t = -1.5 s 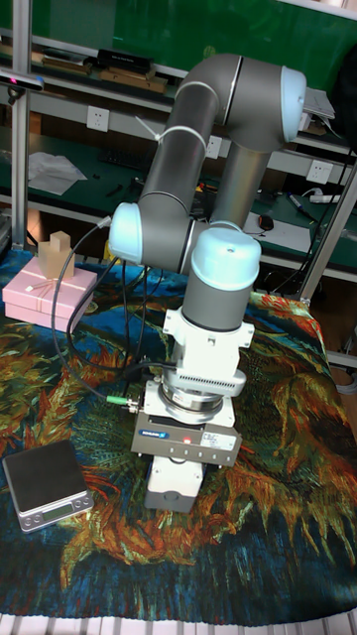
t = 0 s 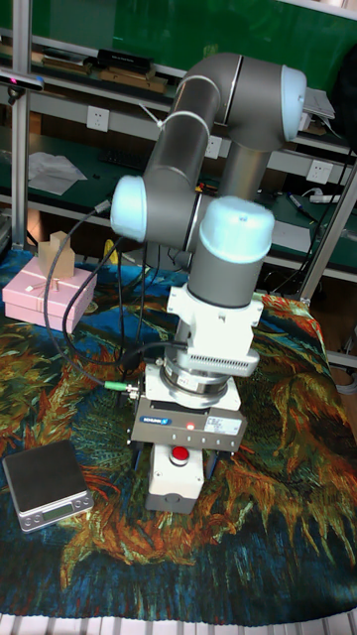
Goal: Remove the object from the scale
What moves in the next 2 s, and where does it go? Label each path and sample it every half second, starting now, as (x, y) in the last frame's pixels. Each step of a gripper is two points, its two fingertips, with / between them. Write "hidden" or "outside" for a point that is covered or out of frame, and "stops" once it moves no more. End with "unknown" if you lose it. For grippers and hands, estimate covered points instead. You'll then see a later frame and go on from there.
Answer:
robot gripper: (136, 470)/(209, 478) (133, 456)/(197, 465) (130, 442)/(185, 452) (133, 435)/(167, 442) (138, 432)/(145, 435)

